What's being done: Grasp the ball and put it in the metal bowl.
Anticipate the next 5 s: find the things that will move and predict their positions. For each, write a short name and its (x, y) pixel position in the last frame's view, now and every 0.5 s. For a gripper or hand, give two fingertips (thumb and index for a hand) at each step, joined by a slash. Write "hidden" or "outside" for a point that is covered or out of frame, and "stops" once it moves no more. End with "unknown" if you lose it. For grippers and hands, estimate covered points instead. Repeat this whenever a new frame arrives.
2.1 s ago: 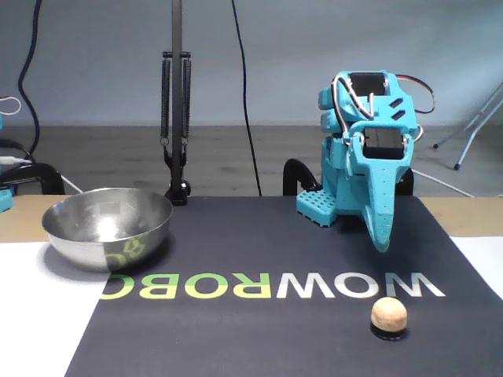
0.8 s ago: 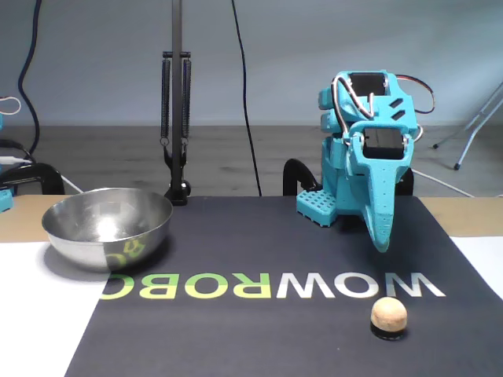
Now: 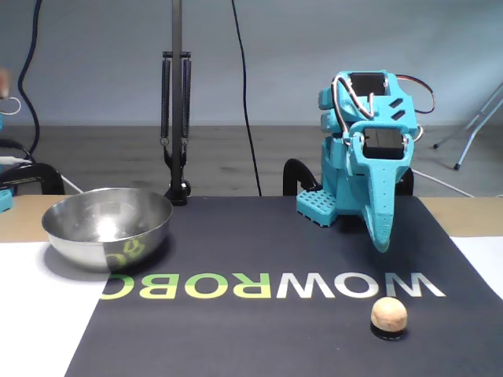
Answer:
human hand: (2, 94)/(6, 97) (1, 105)/(5, 106) (1, 103)/(6, 105) outside outside outside outside outside outside outside outside
gripper: (383, 245)/(383, 245) (383, 245)/(383, 245) (383, 245)/(383, 245) (383, 245)/(383, 245) (383, 243)/(383, 243) (386, 221)/(386, 221) (381, 205)/(381, 205) (374, 177)/(374, 177) (374, 189)/(374, 189) (380, 208)/(380, 208) (385, 212)/(385, 212)

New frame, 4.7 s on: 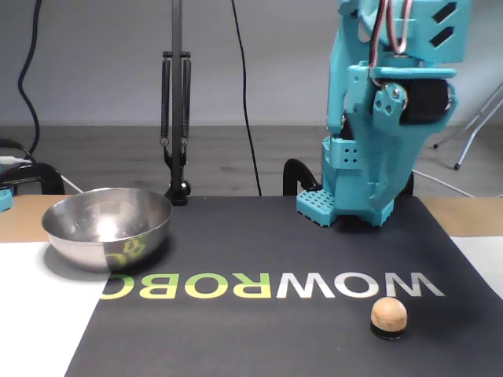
gripper: (381, 209)/(381, 209) (380, 216)/(380, 216) (381, 218)/(381, 218) (380, 219)/(380, 219) (374, 231)/(374, 231) (373, 246)/(373, 246) (375, 257)/(375, 257) (372, 262)/(372, 262) (356, 264)/(377, 267) (349, 264)/(382, 269) (349, 264)/(382, 269)

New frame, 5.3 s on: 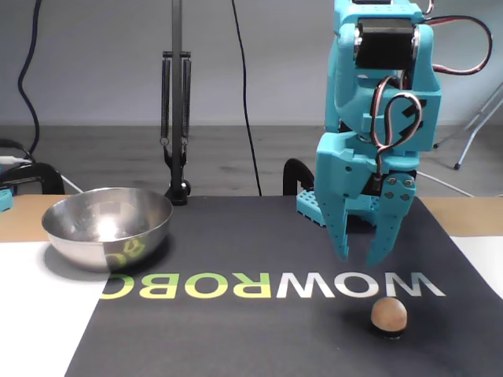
gripper: (349, 264)/(383, 269) (349, 270)/(406, 279) (349, 271)/(406, 280) (351, 278)/(406, 287) (355, 288)/(412, 297) (359, 293)/(414, 301) (358, 292)/(413, 301) (357, 282)/(413, 291) (365, 281)/(422, 289) (367, 280)/(440, 290) (368, 280)/(444, 290)

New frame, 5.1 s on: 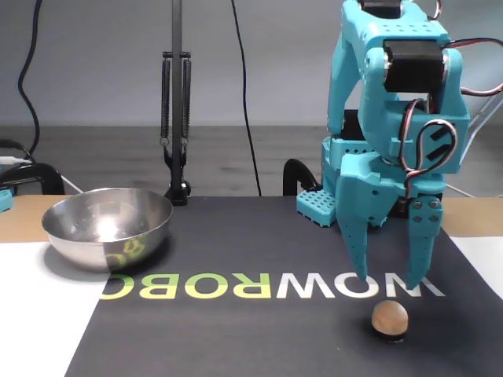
wooden ball with black base: (390, 321) (390, 321) (387, 321) (386, 321) (385, 321) (383, 321) (383, 320) (380, 320) (374, 311) (375, 259) (369, 215)
gripper: (368, 280)/(444, 290) (366, 286)/(443, 296) (365, 296)/(440, 307) (365, 311)/(441, 322) (365, 313)/(441, 324) (364, 318)/(440, 329) (365, 320)/(441, 331) (365, 321)/(422, 330) (357, 316)/(415, 325) (361, 257)/(420, 265) (357, 212)/(416, 218)

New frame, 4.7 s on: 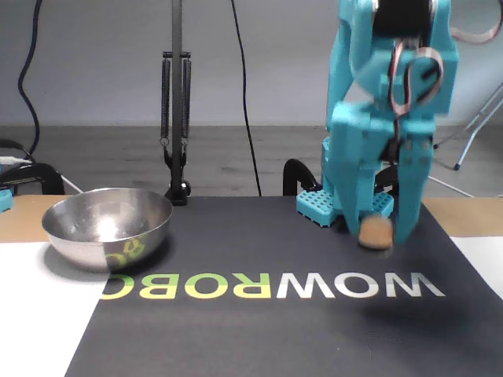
wooden ball with black base: (376, 235) (365, 201) (318, 184) (273, 176) (215, 168) (187, 158) (173, 151) (154, 163) (134, 175) (115, 187) (73, 195)
gripper: (362, 235)/(420, 243) (351, 204)/(410, 211) (307, 187)/(364, 196) (261, 179)/(308, 191) (209, 169)/(243, 182) (181, 158)/(201, 171) (168, 150)/(181, 163) (128, 154)/(131, 167) (110, 171)/(107, 185) (115, 186)/(109, 202) (74, 196)/(36, 201)

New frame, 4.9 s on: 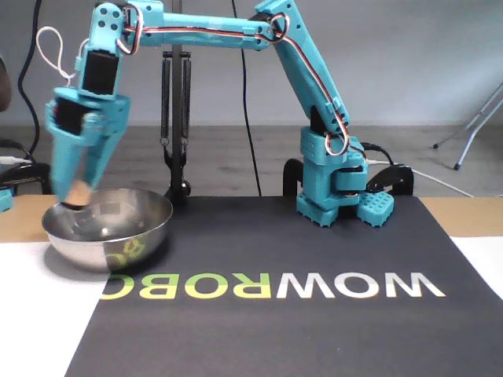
wooden ball with black base: (76, 195) (62, 195) (85, 201) (89, 204) (93, 207) (96, 209) (96, 209) (96, 209) (96, 209) (97, 210) (121, 229)
gripper: (81, 195)/(48, 203) (68, 197)/(24, 196) (91, 202)/(46, 205) (103, 209)/(56, 212) (103, 209)/(56, 211) (103, 209)/(56, 211) (103, 209)/(52, 211) (103, 209)/(50, 211) (103, 209)/(49, 211) (105, 210)/(51, 213) (105, 207)/(31, 211)

